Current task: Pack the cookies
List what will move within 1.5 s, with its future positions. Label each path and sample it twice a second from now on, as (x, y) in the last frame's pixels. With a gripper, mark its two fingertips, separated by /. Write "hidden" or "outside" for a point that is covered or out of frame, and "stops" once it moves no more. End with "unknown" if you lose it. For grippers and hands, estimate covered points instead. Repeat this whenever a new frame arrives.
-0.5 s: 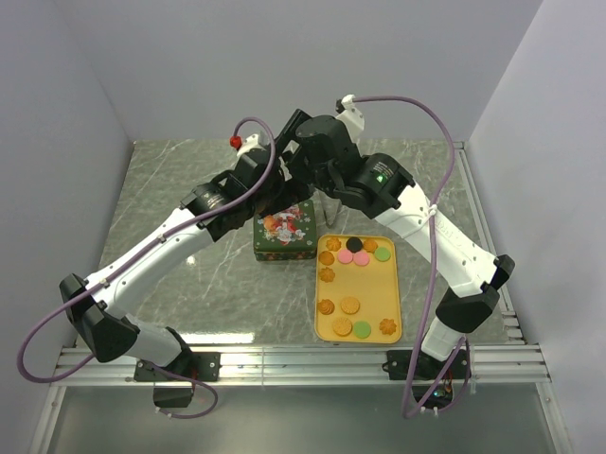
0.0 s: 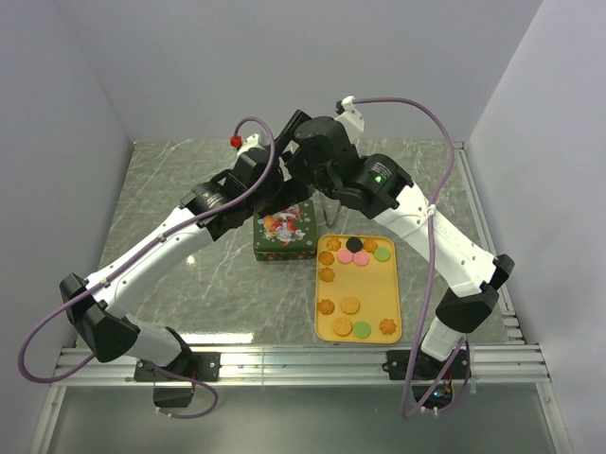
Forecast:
robot's left gripper: (281, 202)/(312, 189) (282, 202)/(313, 189) (283, 202)/(314, 188) (296, 192)/(326, 179)
robot's right gripper: (269, 148)/(301, 168) (270, 148)/(302, 168) (270, 148)/(303, 168) (283, 138)/(316, 158)

